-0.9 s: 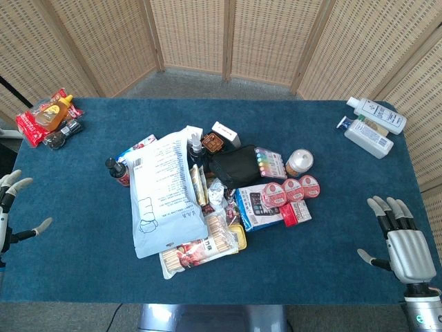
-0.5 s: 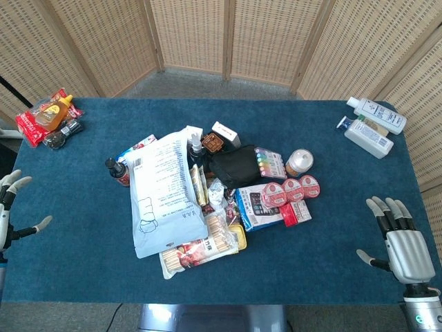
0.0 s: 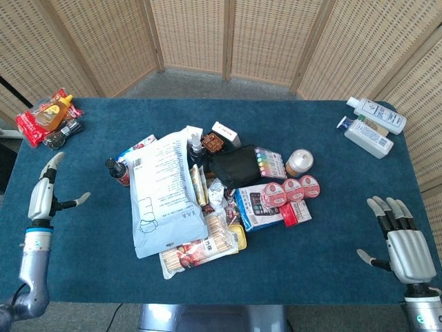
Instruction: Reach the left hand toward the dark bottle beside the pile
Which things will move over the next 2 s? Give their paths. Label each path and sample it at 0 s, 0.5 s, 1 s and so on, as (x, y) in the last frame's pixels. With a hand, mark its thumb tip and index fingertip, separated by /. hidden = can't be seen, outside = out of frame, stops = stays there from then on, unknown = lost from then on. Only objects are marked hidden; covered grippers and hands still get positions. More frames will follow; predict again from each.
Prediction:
small dark bottle with red label: (119, 172) (119, 172) (119, 172) (116, 172) (104, 171)
left robot hand: (90, 194)/(64, 153) (119, 186)/(98, 147) (136, 183)/(124, 149) (137, 177)/(126, 170) (129, 169)/(117, 163)

